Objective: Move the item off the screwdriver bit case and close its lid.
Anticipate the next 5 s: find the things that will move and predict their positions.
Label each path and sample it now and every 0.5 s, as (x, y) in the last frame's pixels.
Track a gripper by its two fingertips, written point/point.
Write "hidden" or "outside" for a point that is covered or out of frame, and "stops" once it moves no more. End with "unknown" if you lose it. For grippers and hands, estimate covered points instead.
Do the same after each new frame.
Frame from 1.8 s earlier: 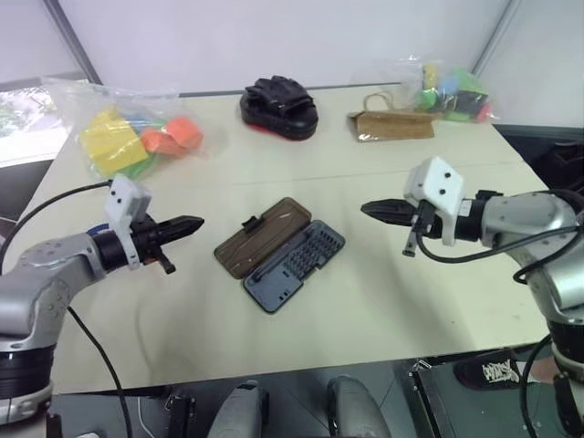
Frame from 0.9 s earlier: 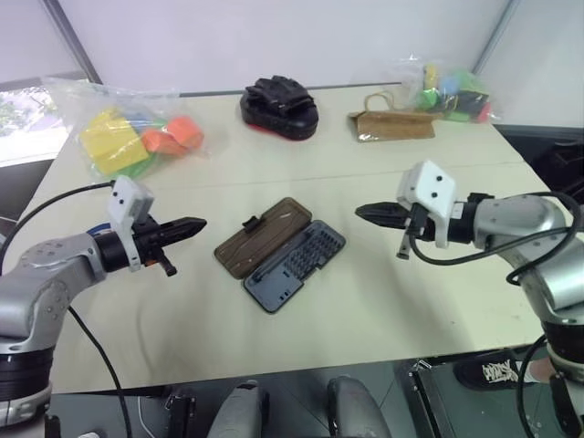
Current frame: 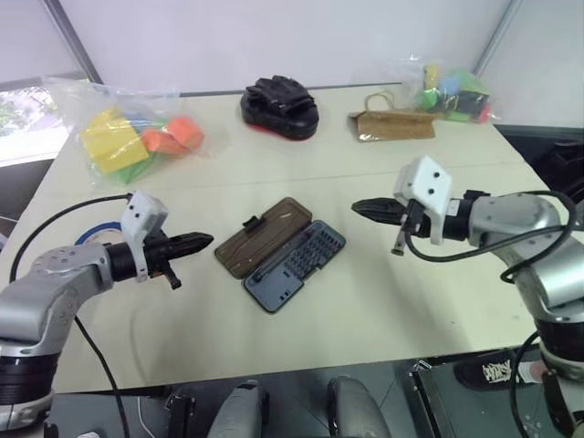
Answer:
screwdriver bit case with smoky lid: (280, 255) (280, 255) (280, 255) (278, 243) (283, 240) (303, 250) (323, 261) (331, 264) (328, 263) stops
left gripper: (214, 236)/(214, 239) (205, 232)/(225, 246) (209, 231)/(237, 251) (222, 232)/(234, 243) (236, 232)/(237, 235) (260, 229)/(261, 232) (283, 227)/(284, 229) (293, 219)/(296, 232) (274, 183)/(285, 209) (243, 177)/(266, 203) (232, 193)/(259, 216)
right gripper: (351, 205)/(351, 208) (350, 204)/(350, 207) (349, 203)/(349, 206) (349, 204)/(349, 206) (352, 203)/(352, 205) (355, 201)/(355, 203) (358, 199)/(358, 202) (357, 198)/(357, 201) (365, 189)/(365, 191) (360, 189)/(357, 195) (362, 191)/(342, 219)

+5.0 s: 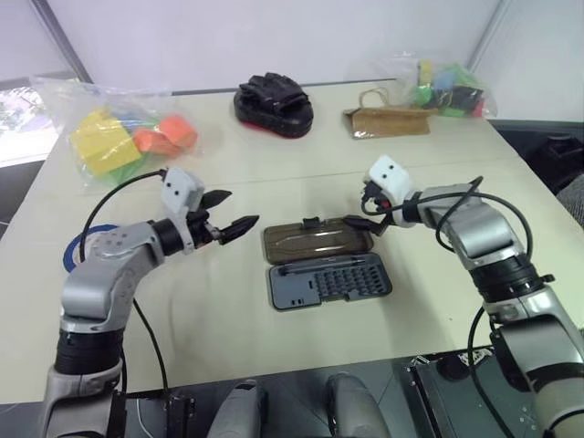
left gripper: (232, 193)/(259, 216) (232, 192)/(260, 215) (249, 210)/(275, 238) (266, 227)/(288, 258) (274, 235)/(288, 256) (282, 243)/(288, 253) (290, 261)/(290, 264) (295, 279)/(295, 281) (299, 285)/(299, 287) (300, 281)/(300, 284) (298, 275)/(298, 278)
right gripper: (362, 191)/(342, 219) (361, 195)/(345, 225) (359, 204)/(349, 220) (357, 212)/(353, 216) (356, 212)/(353, 217) (356, 212)/(353, 217) (356, 212)/(353, 217) (356, 212)/(352, 217) (358, 210)/(355, 214) (363, 207)/(363, 210) (368, 202)/(370, 206)

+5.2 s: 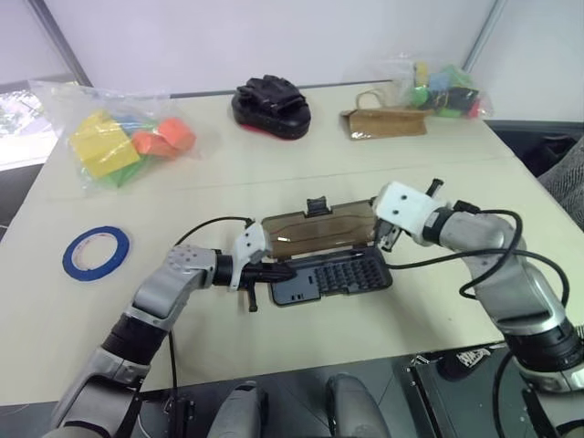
screwdriver bit case with smoky lid: (326, 253) (322, 250) (319, 250) (317, 253) (316, 256) (316, 258) (316, 261) (316, 262) stops
left gripper: (297, 272)/(297, 275) (293, 261)/(293, 264) (284, 234)/(285, 236) (268, 177)/(268, 180) (259, 170)/(260, 173) (267, 191)/(267, 193) (274, 211)/(275, 214) (280, 234)/(280, 237) (287, 228)/(287, 231) (272, 212)/(272, 214) (282, 230)/(282, 233)
right gripper: (370, 200)/(372, 204) (370, 200)/(372, 205) (367, 203)/(369, 208) (366, 207)/(367, 211) (371, 205)/(370, 216) (386, 198)/(378, 223) (400, 190)/(386, 231) (417, 180)/(399, 227) (417, 178)/(397, 224) (407, 175)/(387, 221) (409, 176)/(389, 221)

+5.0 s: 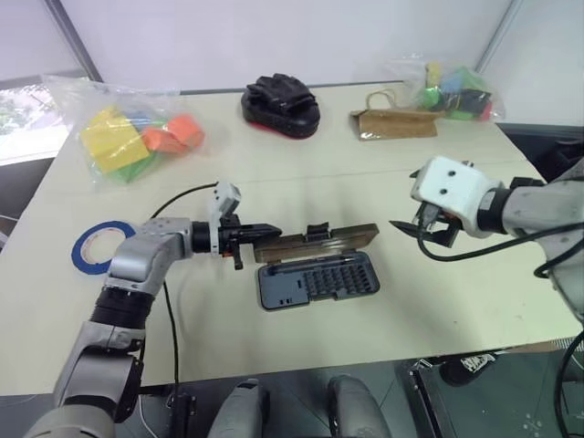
screwdriver bit case with smoky lid: (318, 266) (320, 279) stops
left gripper: (282, 230)/(282, 233) (273, 270)/(272, 273) (277, 277)/(276, 280) (283, 277)/(282, 280) (293, 276)/(292, 279) (298, 275)/(297, 277) (296, 260)/(295, 263) (297, 259)/(297, 262) (311, 255)/(310, 258) stops
right gripper: (409, 176)/(389, 221) (411, 174)/(390, 219) (378, 206)/(354, 239) (362, 246)/(347, 279) (350, 271)/(344, 295) (332, 312)/(331, 315) (324, 310)/(324, 313) (322, 308)/(322, 310) (317, 307)/(317, 310) (314, 307)/(314, 309) (319, 308)/(319, 311)

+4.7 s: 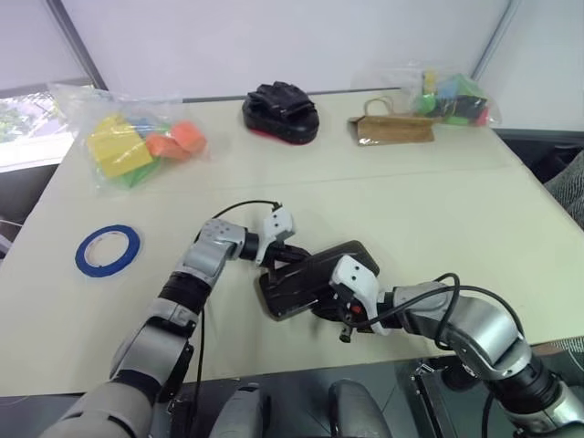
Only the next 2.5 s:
left gripper: (311, 255)/(310, 258) (319, 255)/(318, 258) (322, 254)/(321, 257) (317, 246)/(316, 249) (306, 229)/(305, 232) (295, 213)/(295, 215)
right gripper: (311, 306)/(311, 308) (324, 310)/(324, 312) (330, 306)/(330, 309) (332, 296)/(332, 299) (349, 293)/(349, 295) (366, 289)/(366, 292)

